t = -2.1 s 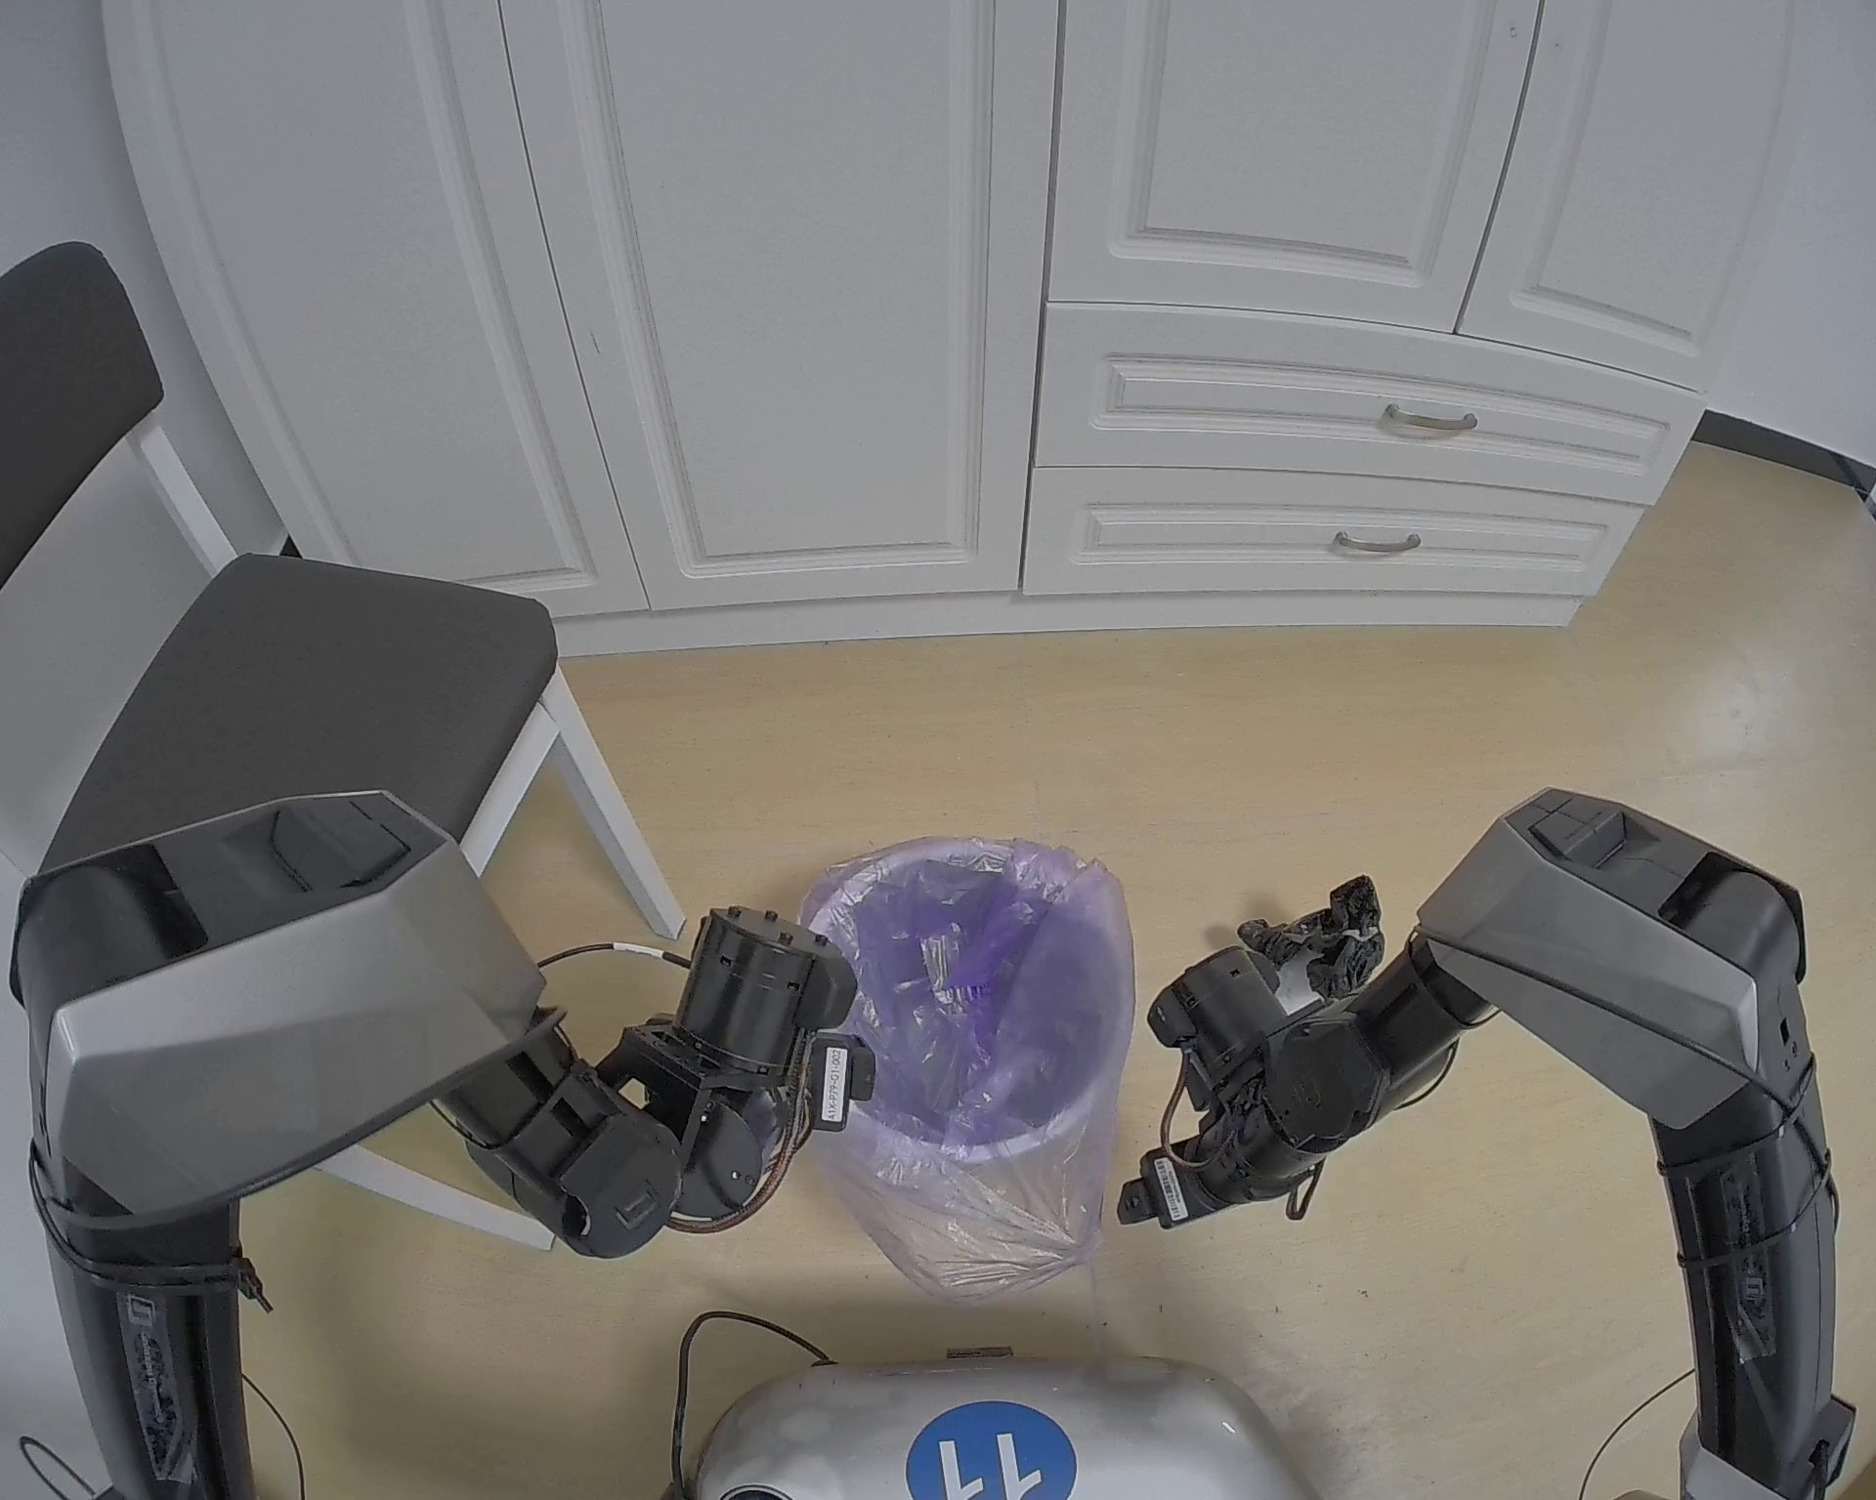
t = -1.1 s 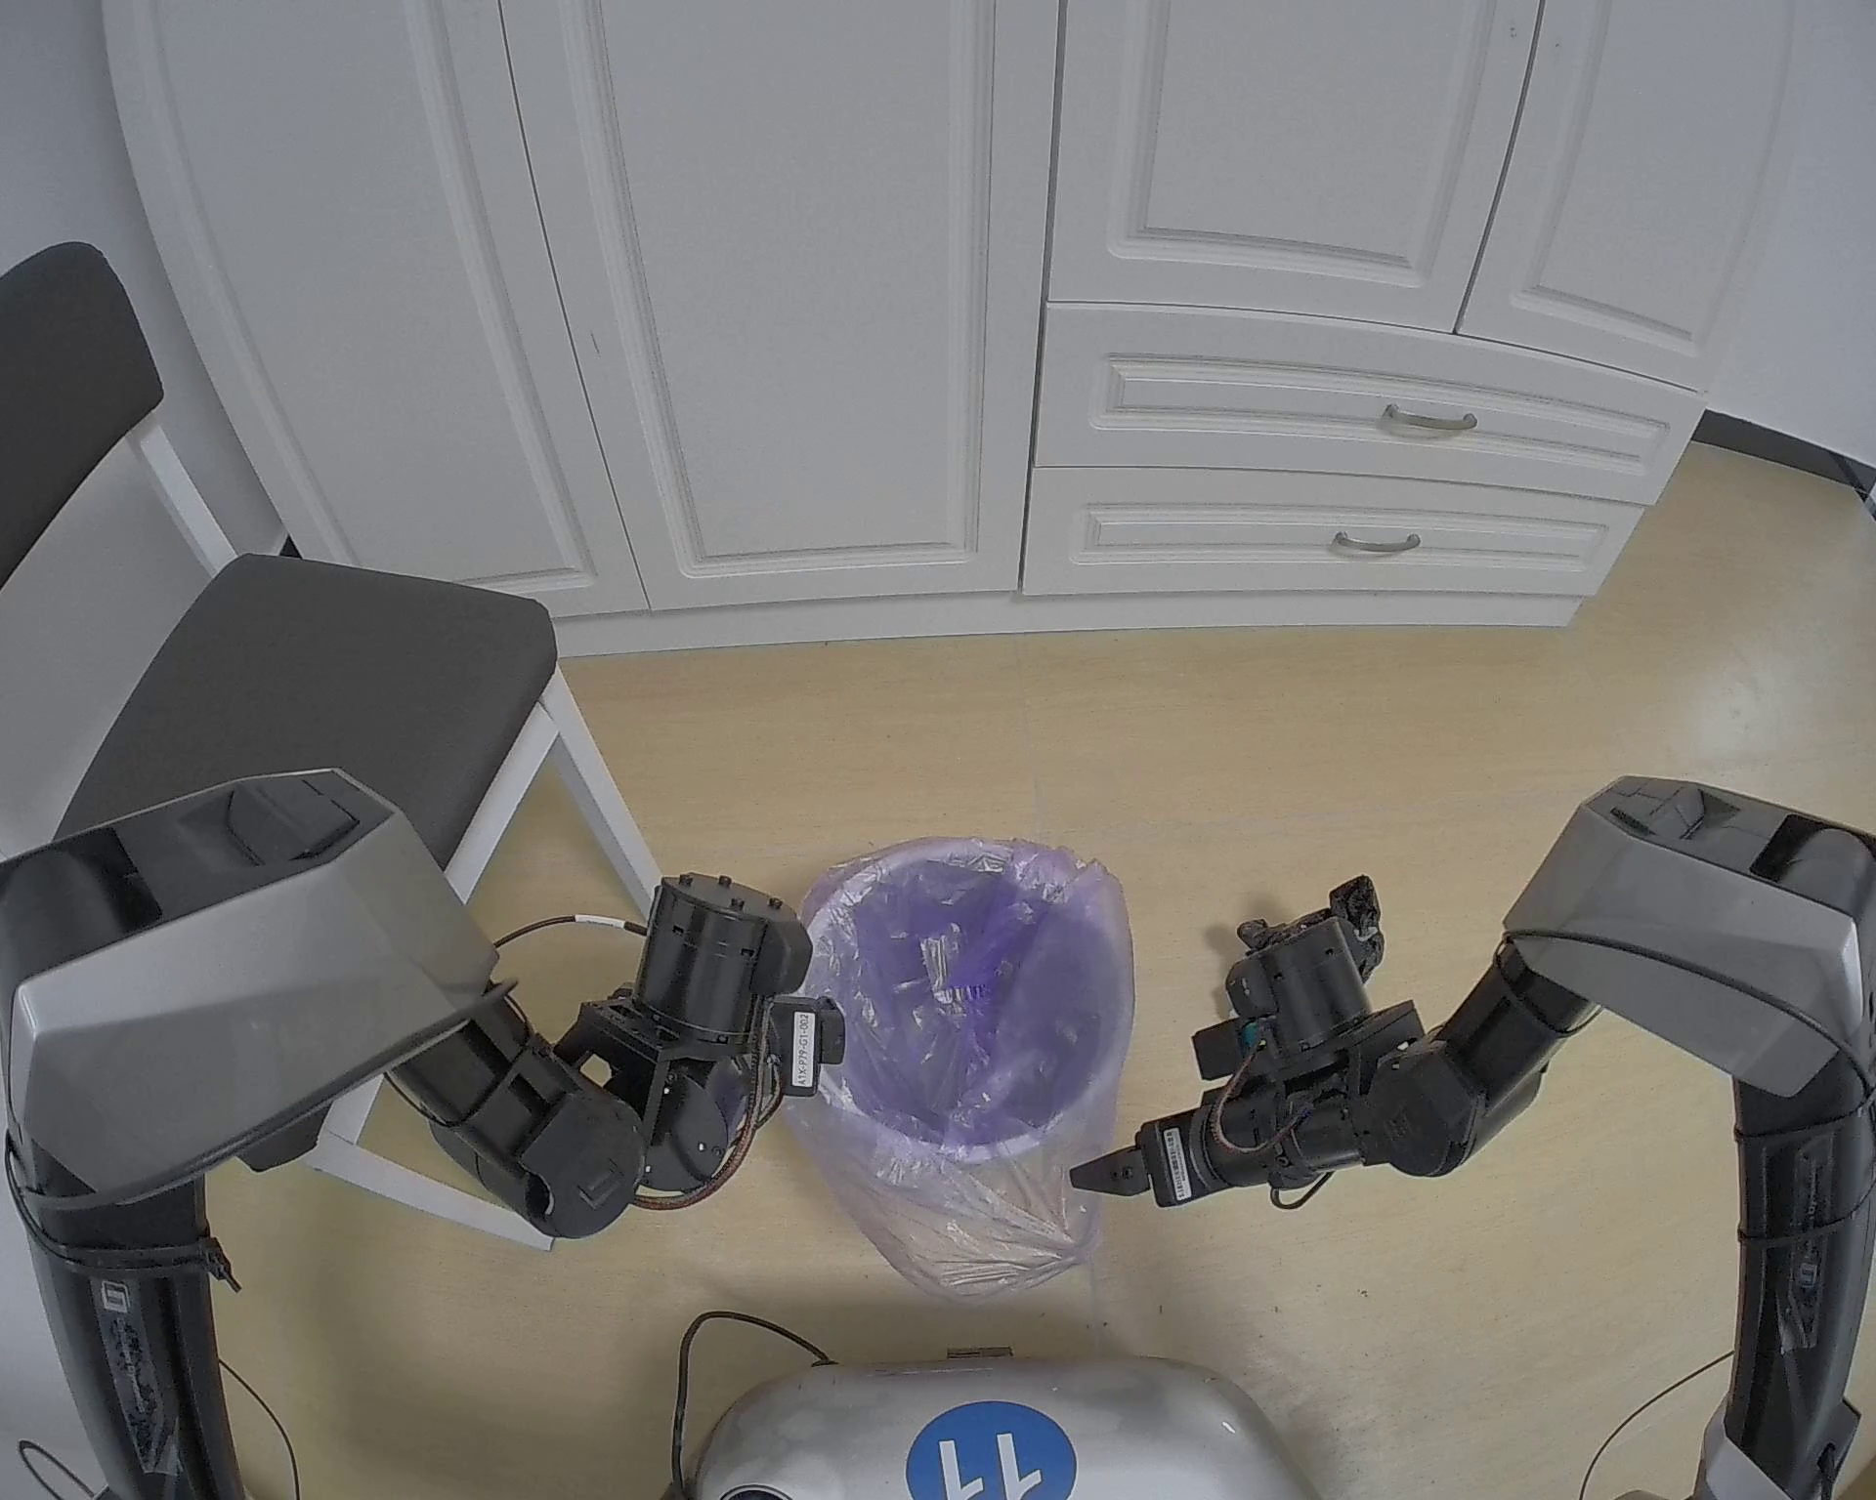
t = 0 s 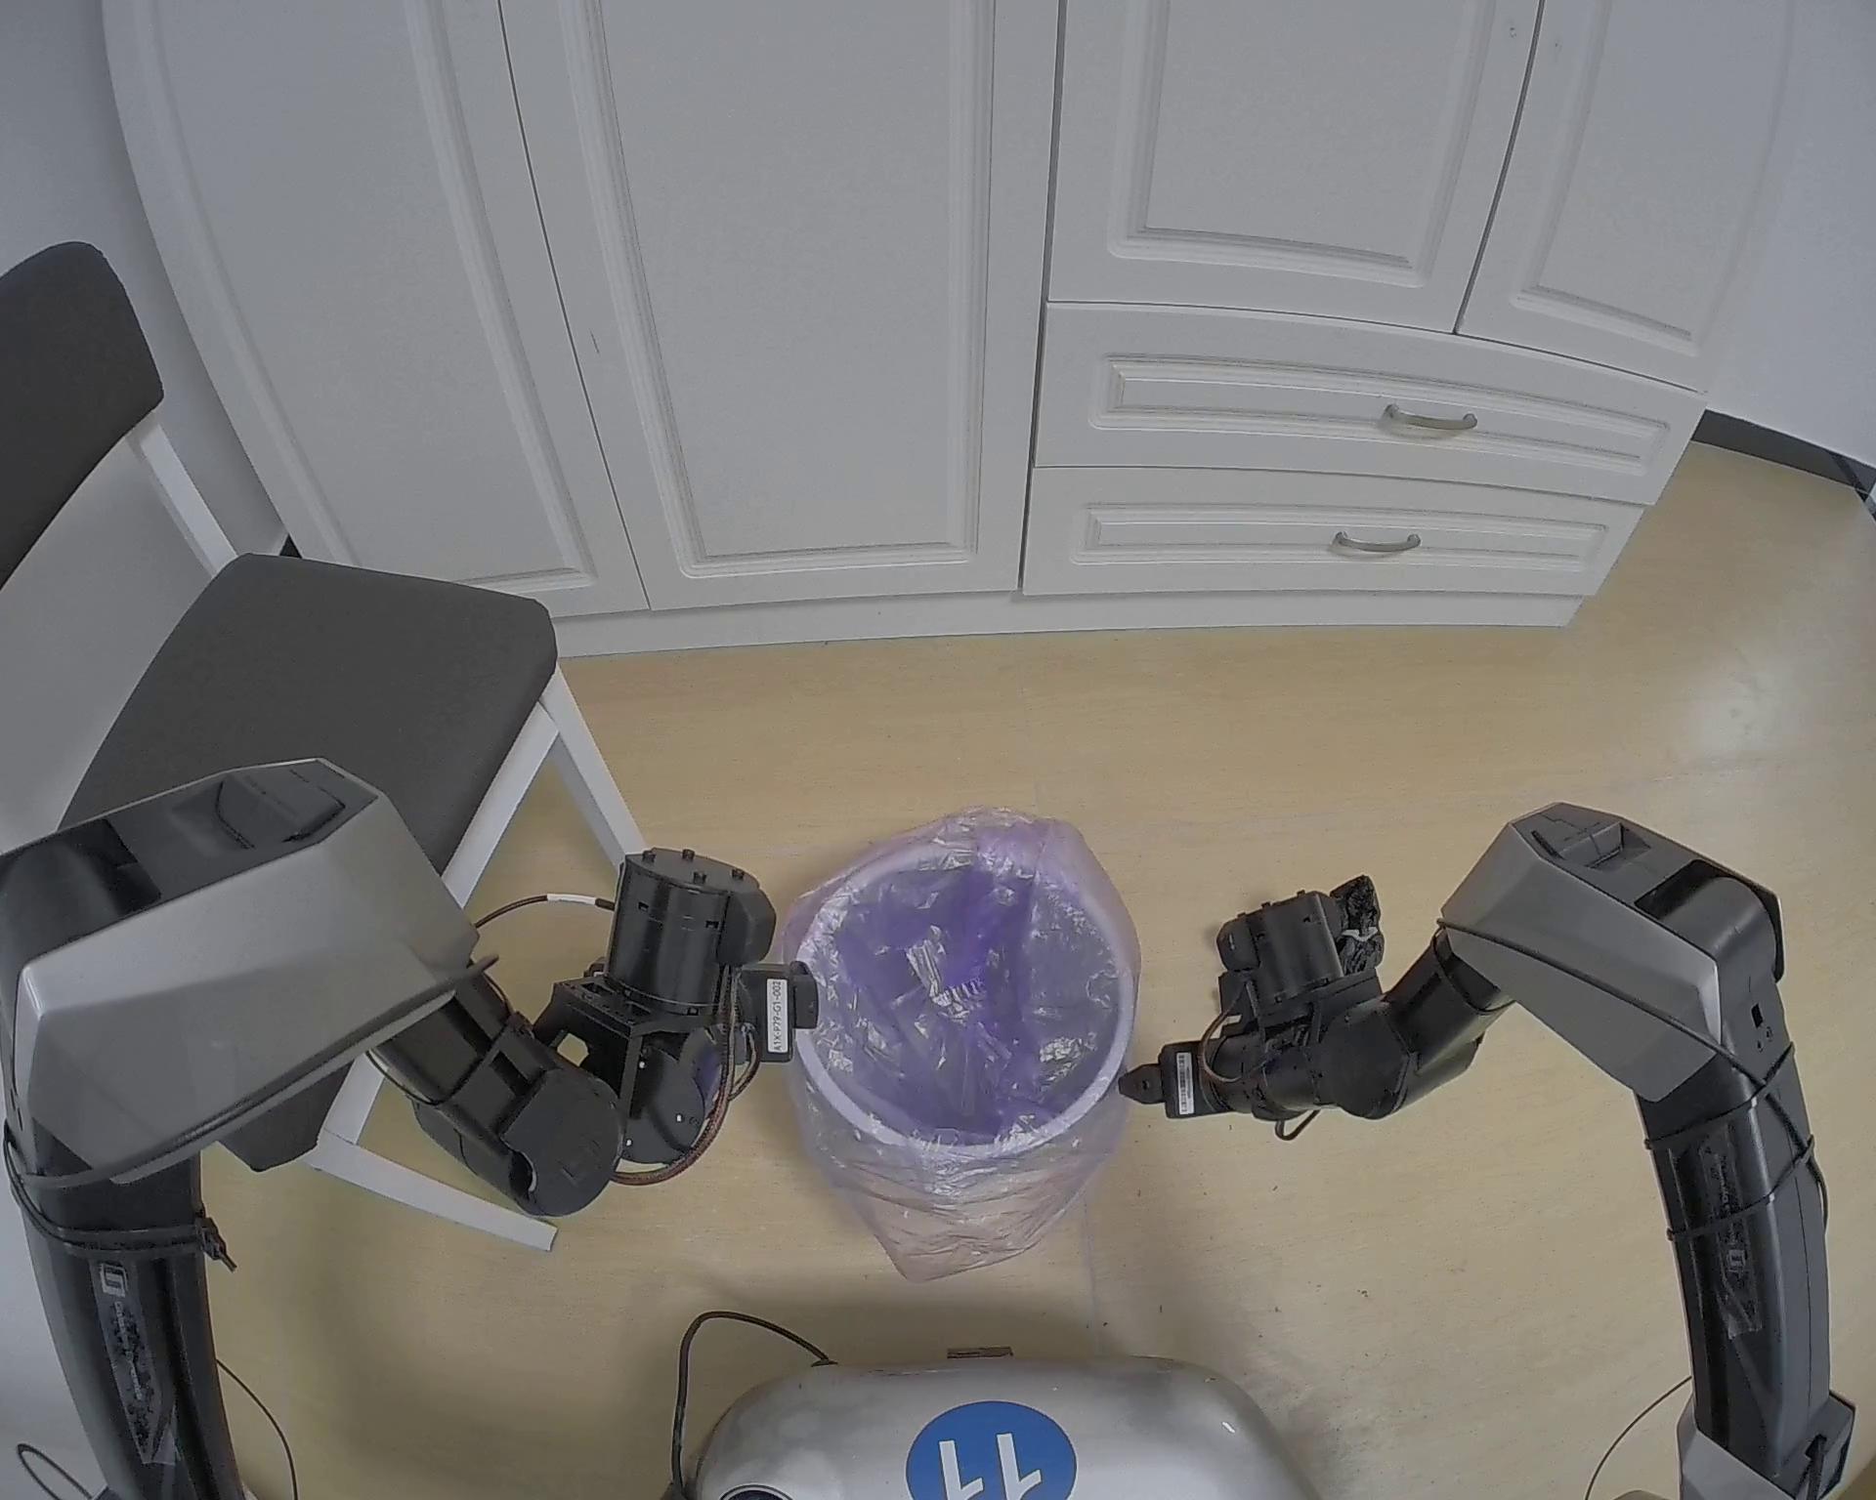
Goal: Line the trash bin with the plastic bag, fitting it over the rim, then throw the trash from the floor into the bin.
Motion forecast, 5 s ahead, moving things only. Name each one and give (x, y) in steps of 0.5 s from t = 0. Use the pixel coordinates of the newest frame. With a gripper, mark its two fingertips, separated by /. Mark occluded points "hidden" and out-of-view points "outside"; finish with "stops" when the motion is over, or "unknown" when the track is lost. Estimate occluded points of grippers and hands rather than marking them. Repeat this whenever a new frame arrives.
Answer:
white round trash bin: (964, 999) (961, 993) (961, 993) (961, 993) (958, 1005) (953, 1020) (953, 1022) (953, 1022) (950, 1022) stops
robot's right gripper: (1128, 1086)/(1239, 1073) (1121, 987)/(1224, 1012) (1130, 999)/(1231, 1029) (1133, 900)/(1211, 974) (1089, 981)/(1182, 1035) (1096, 1047)/(1202, 1074) (1177, 1036)/(1271, 1012) (1162, 1072)/(1213, 985) (1094, 1072)/(1133, 973) (1092, 1036)/(1095, 1028) (1101, 1012)/(1105, 1002)

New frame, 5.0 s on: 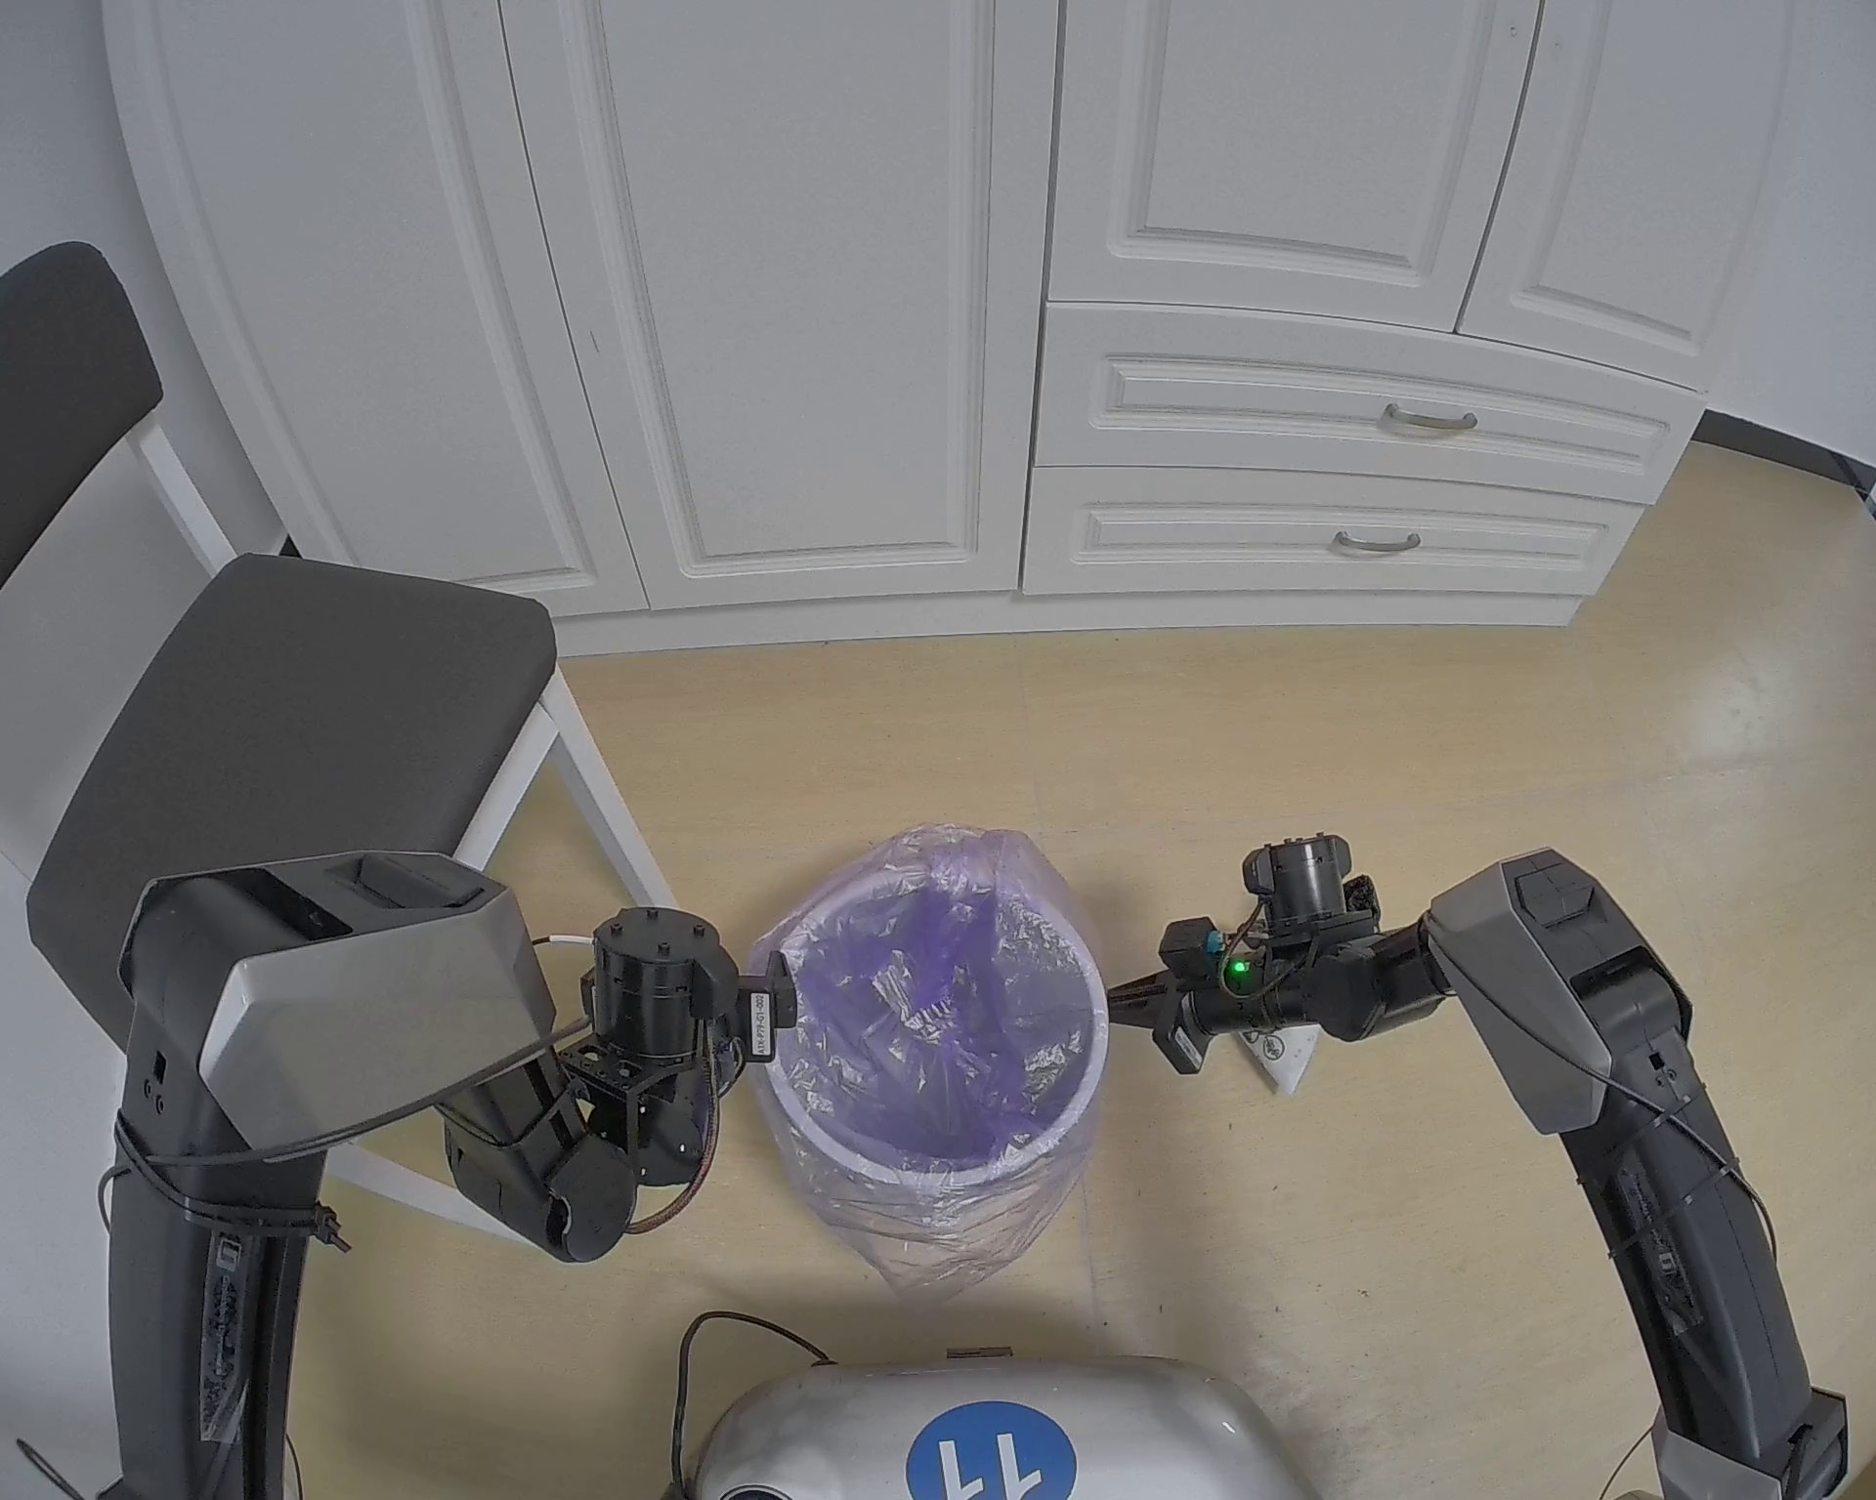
white round trash bin: (935, 1022) (923, 1022) (913, 1022) (912, 1025) (912, 1028) (912, 1028) (912, 1028) (912, 1028) (920, 1031) (959, 1042) (999, 1054)
translucent purple plastic bag: (932, 1049) (922, 1049) (913, 1053) (915, 1056) (917, 1057) (912, 1054) (909, 1052) (909, 1052) (916, 1054) (955, 1064) (994, 1075)
robot's left gripper: (633, 961)/(772, 967) (633, 964)/(772, 970) (633, 968)/(771, 974) (634, 972)/(772, 978) (623, 969)/(758, 973) (574, 942)/(706, 941) (556, 951)/(680, 946) (581, 1008)/(695, 1018) (668, 995)/(775, 1017) (750, 1029)/(854, 1056) (718, 1019)/(824, 1055)
robot's right gripper: (1101, 1012)/(1105, 1002) (1073, 1054)/(1111, 960) (1068, 1042)/(1070, 1034) (1107, 1021)/(1110, 1017) (1111, 1056)/(1114, 1052) (1099, 1075)/(1157, 1008) (1107, 960)/(1189, 952) (1138, 949)/(1220, 950) stops

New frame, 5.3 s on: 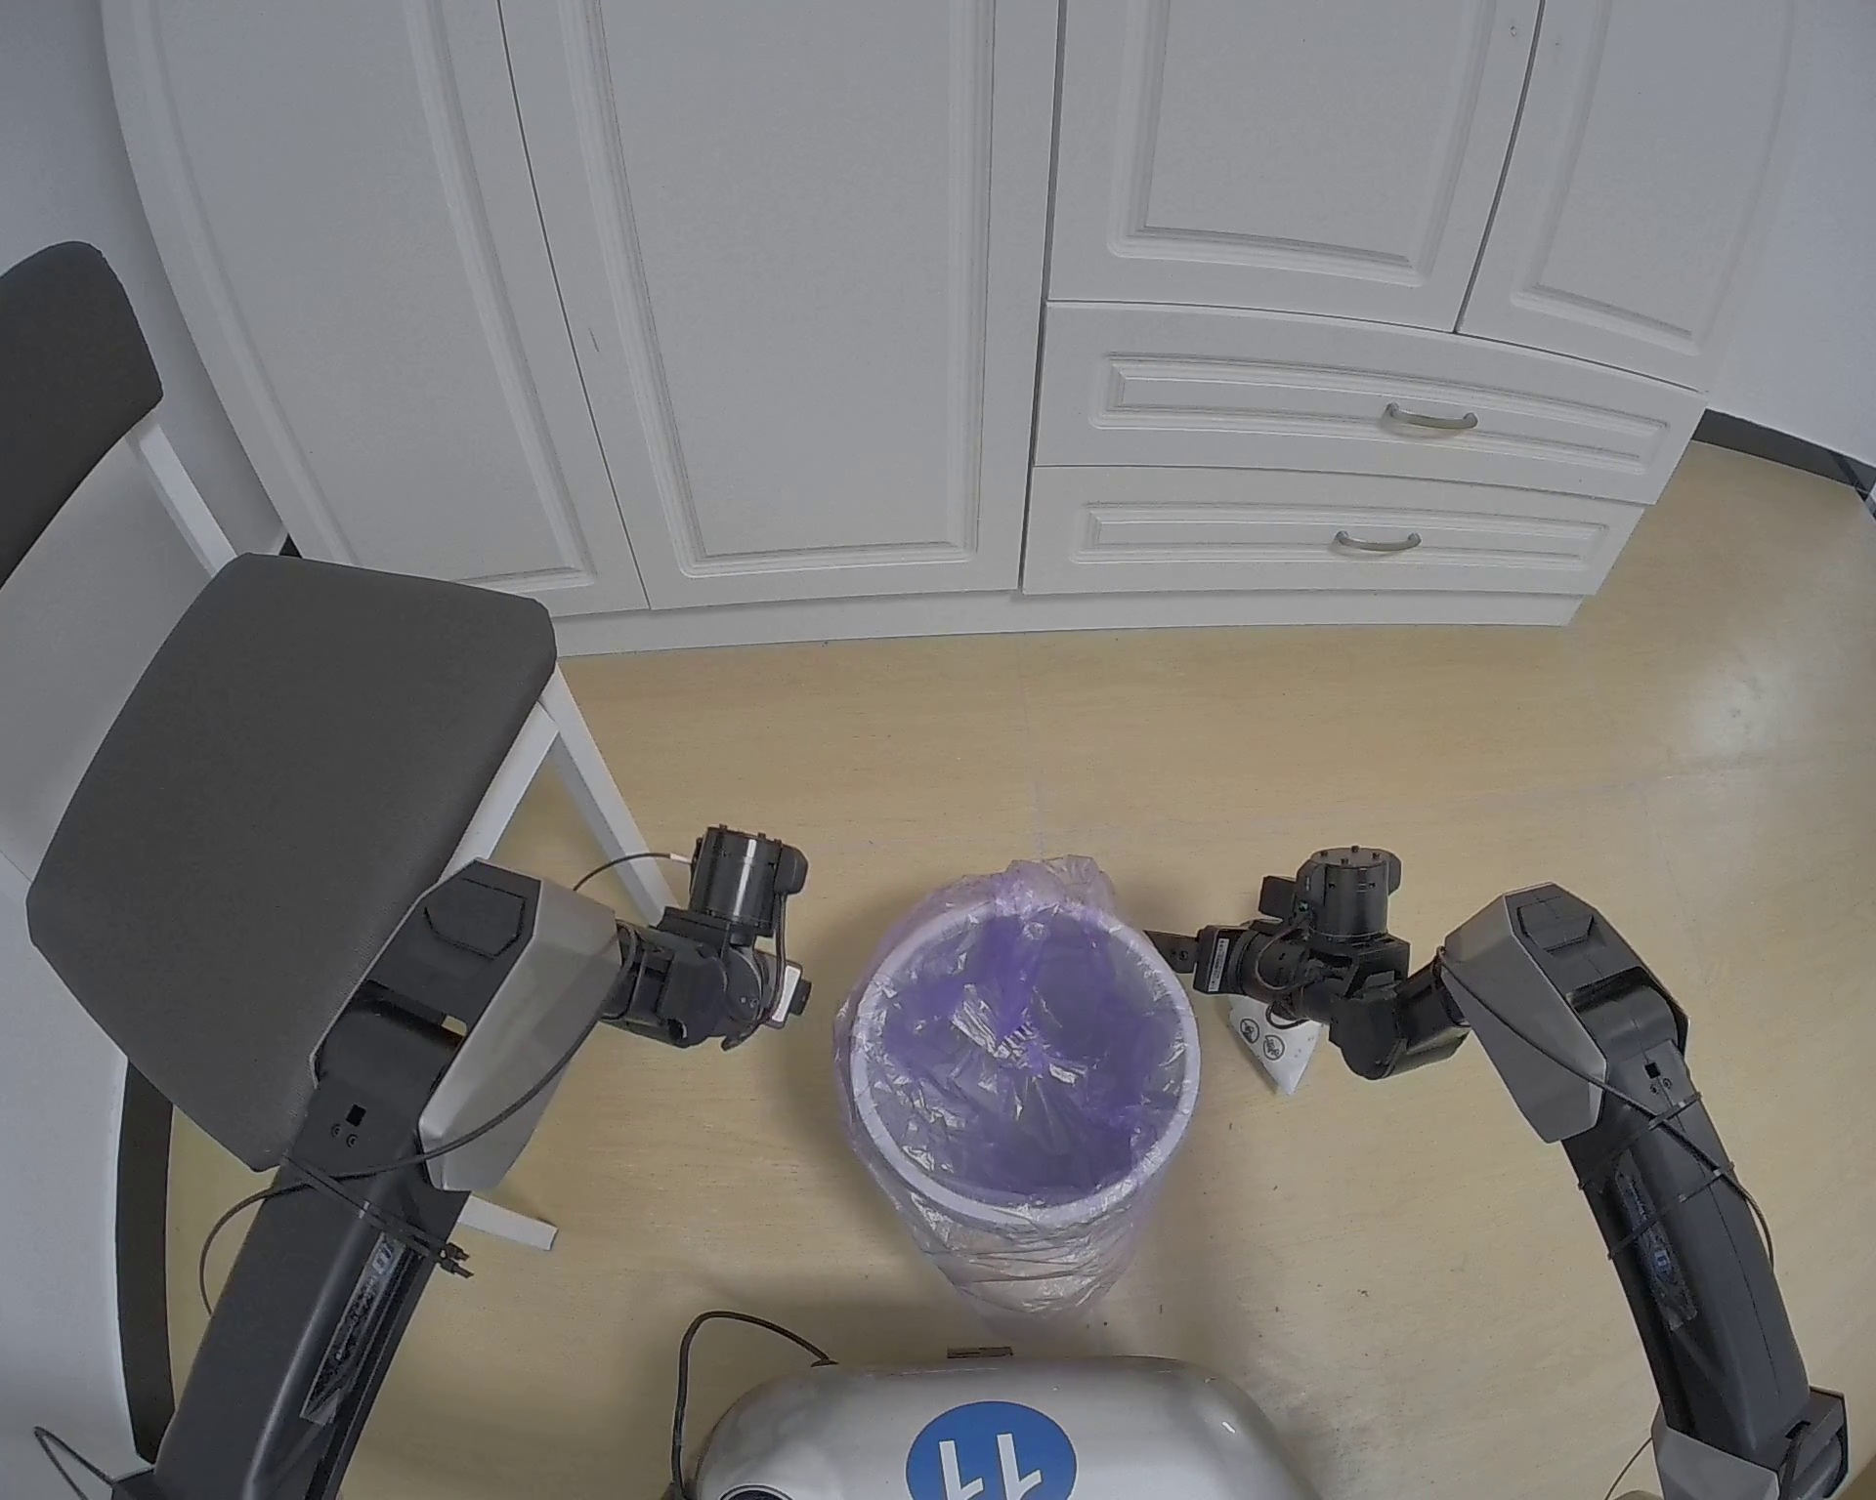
crumpled black plastic: hidden hidden hidden (1319, 937) (1319, 937) (1319, 937) (1319, 937) (1319, 937) (1319, 937) (1325, 919) (1341, 874)
white printed paper: (1278, 1025) (1278, 1025) (1278, 1025) (1278, 1025) (1278, 1025) (1278, 1025) (1278, 1025) (1278, 1025) (1278, 1025) (1284, 1009) (1299, 967)
robot's left gripper: (668, 950)/(776, 990) (677, 834)/(801, 870) (726, 758)/(866, 795) (727, 683)/(897, 714) (596, 652)/(803, 674) (412, 632)/(616, 638) (195, 615)/(377, 626) (117, 613)/(284, 615) (116, 624)/(282, 629) (138, 650)/(310, 666) (143, 657)/(316, 676)
robot's right gripper: (1143, 937)/(1223, 939) (1142, 936)/(1222, 937) (1148, 916)/(1230, 923) (1187, 847)/(1249, 902) (1290, 766)/(1325, 856) (1347, 755)/(1380, 852) (1454, 805)/(1532, 864) (1460, 942)/(1559, 984) (1361, 864)/(1455, 894) (1305, 933)/(1389, 950) (1313, 942)/(1338, 949)

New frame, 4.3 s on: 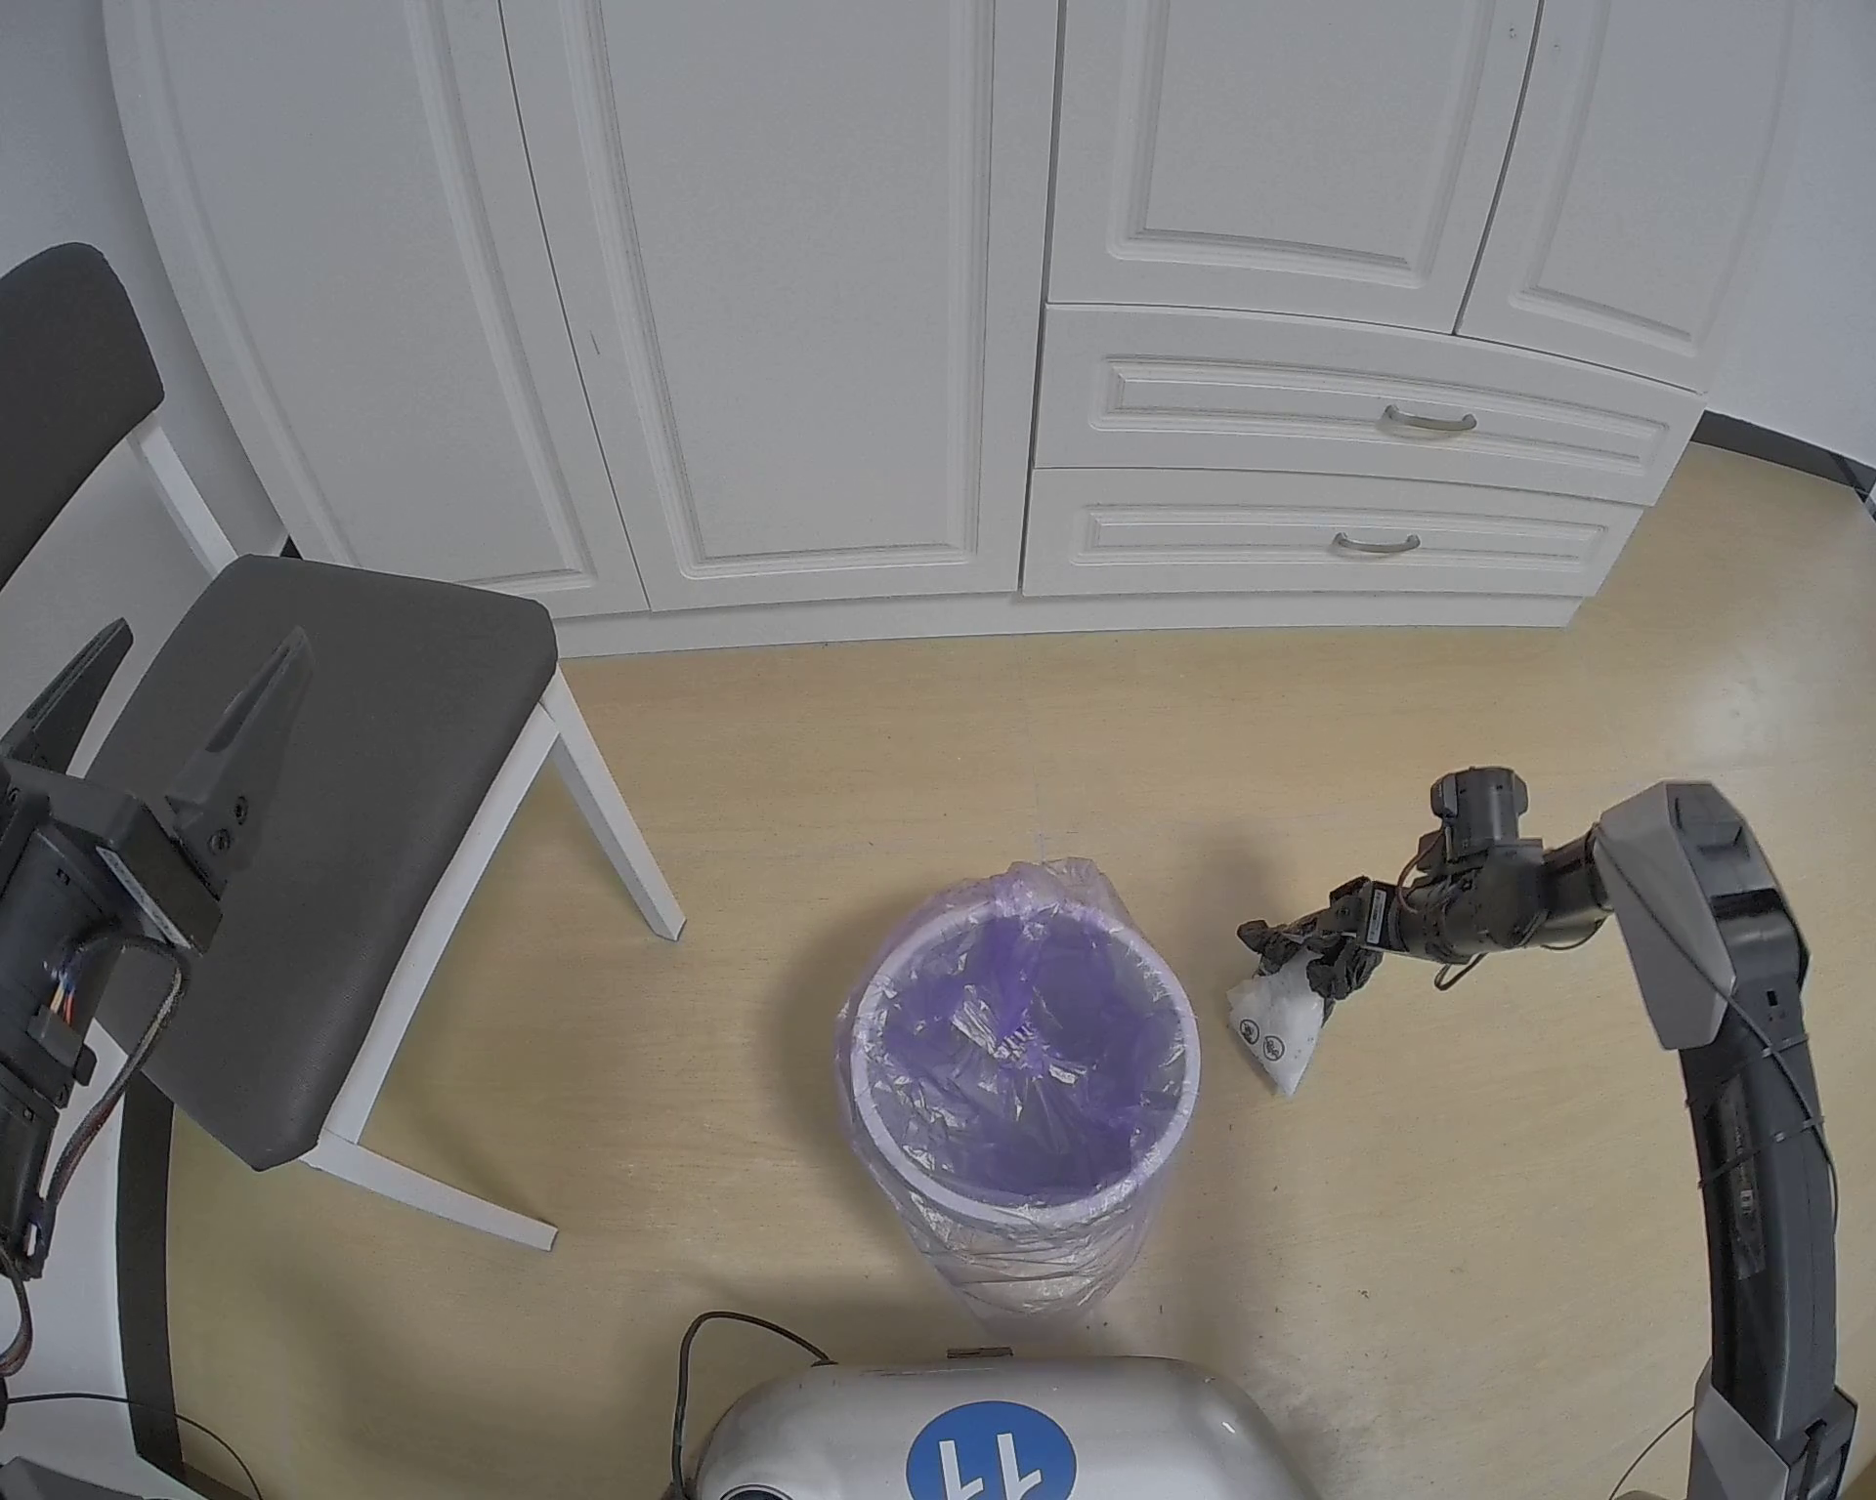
crumpled black plastic: (1319, 937) (1335, 892) (1351, 847) (1339, 824) (1220, 884) (1035, 1025) (1079, 1031) (1073, 1081) (1058, 1047) (1051, 1040) (1028, 1035)
white printed paper: (1278, 1025) (1293, 984) (1307, 942) (1283, 925) (1103, 1011) (961, 1134) (1014, 1116) (1011, 1157) (999, 1128) stops
robot's right gripper: (1325, 925)/(1411, 942) (1283, 937)/(1360, 959) (1335, 914)/(1344, 917) (1349, 796)/(1359, 796) (1170, 894)/(1184, 885) (1007, 1032)/(1021, 1026) (1058, 1037)/(1070, 1034) (1054, 1089)/(1066, 1085) (1043, 1060)/(1055, 1057) (1031, 1048)/(1043, 1045) (1015, 1051)/(1059, 1041)

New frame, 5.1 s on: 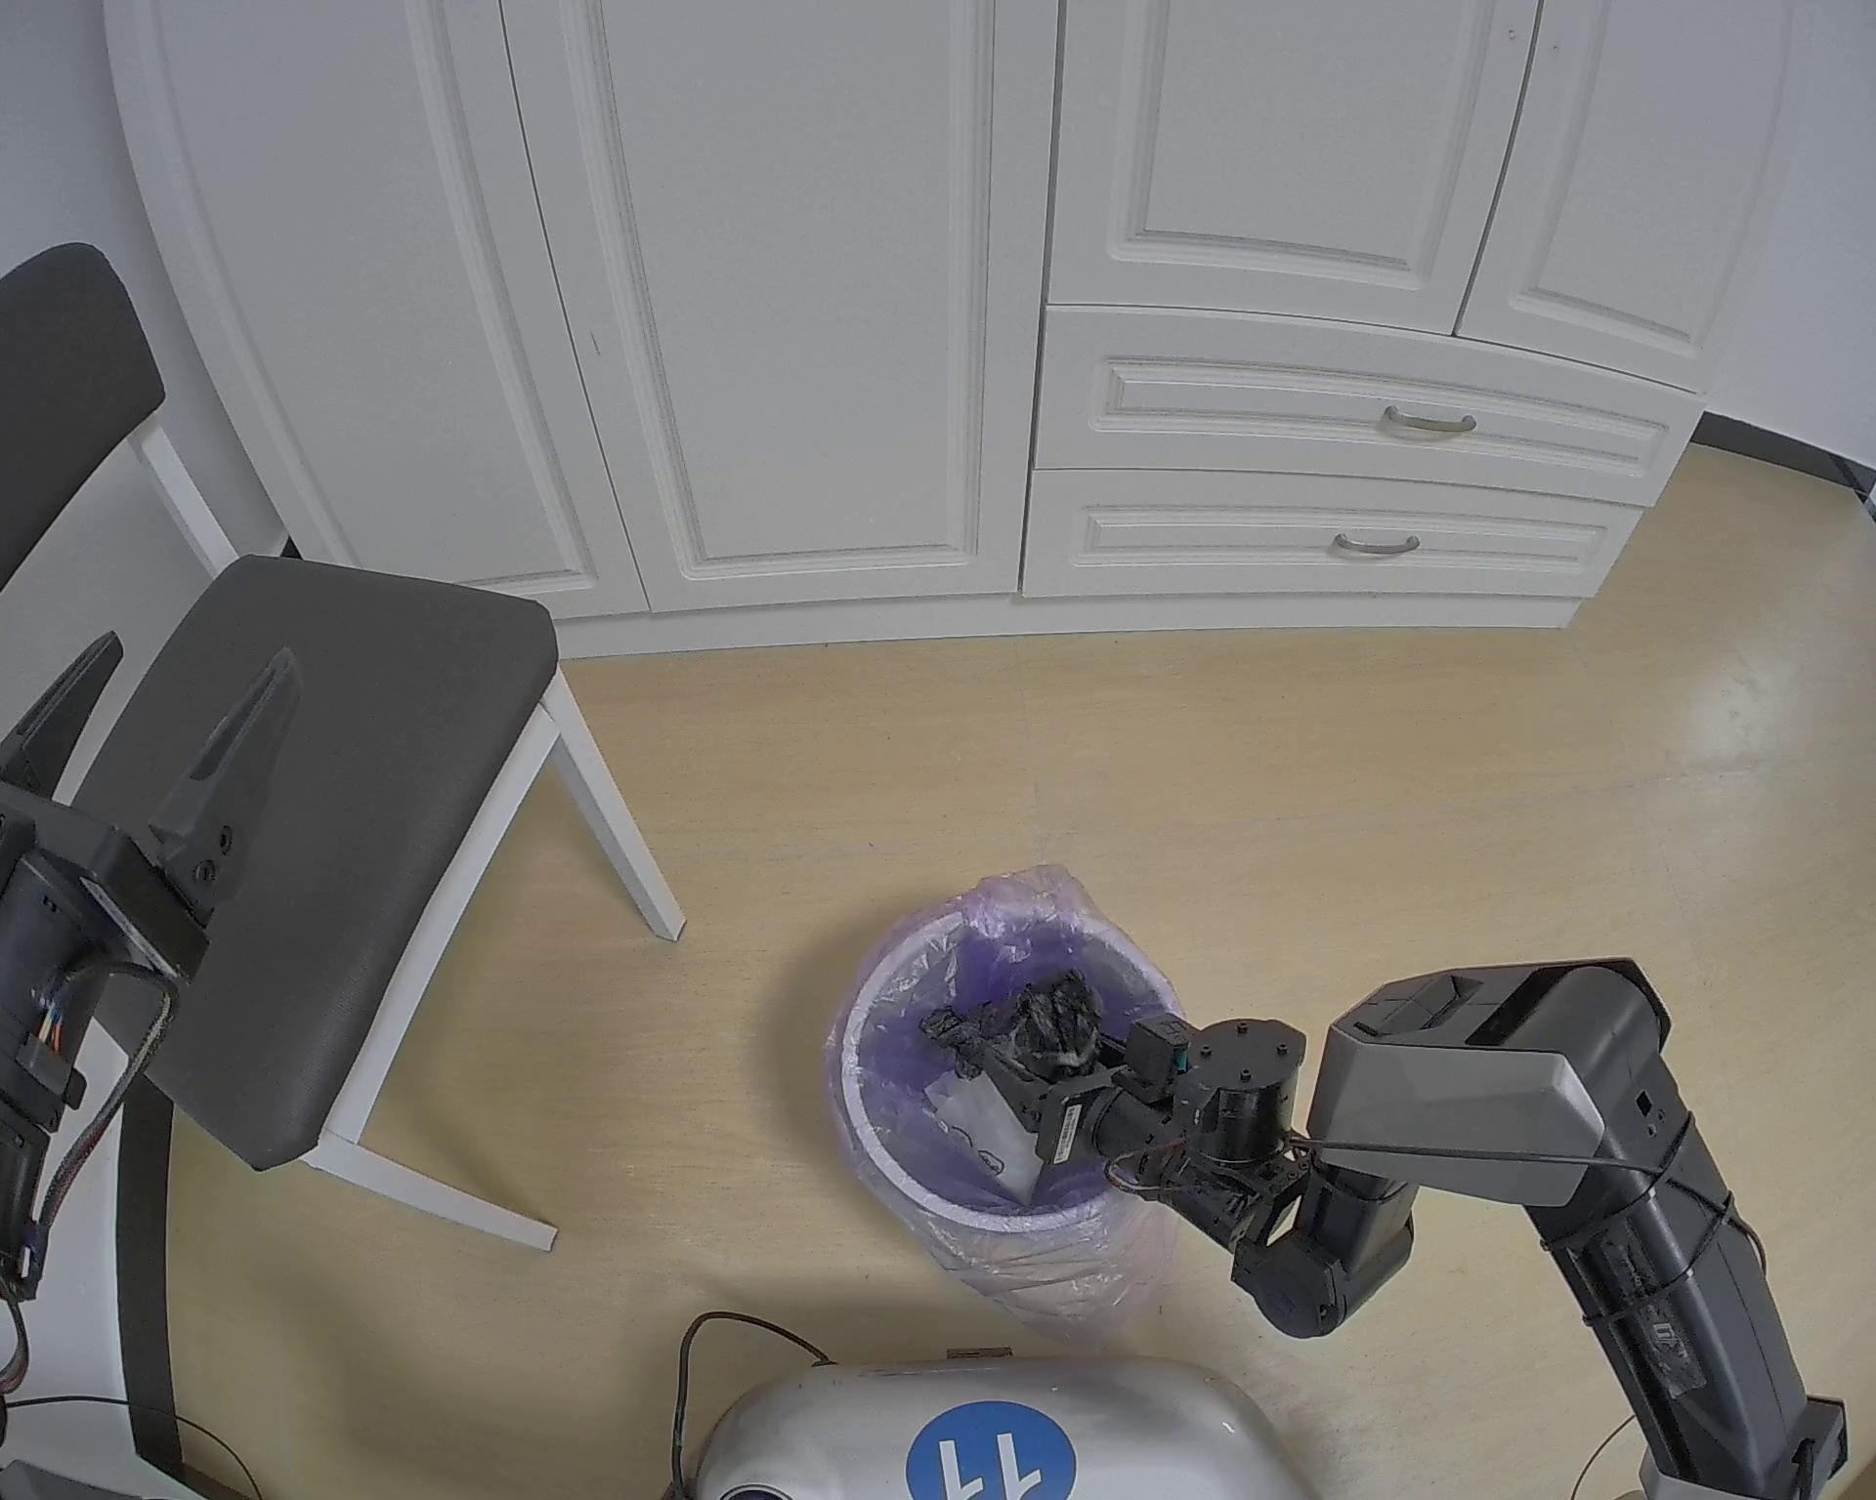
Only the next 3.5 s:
robot's left gripper: (123, 658)/(291, 679) (122, 657)/(290, 678) (120, 653)/(287, 672) (31, 607)/(193, 622) outside outside outside (14, 1238)/(136, 1267)
robot's right gripper: (992, 1056)/(1079, 1035) (979, 1052)/(1092, 1025) (994, 954)/(1117, 929) (1275, 751)/(1411, 721) (1765, 612)/(1849, 628) outside outside (1801, 1221)/outside

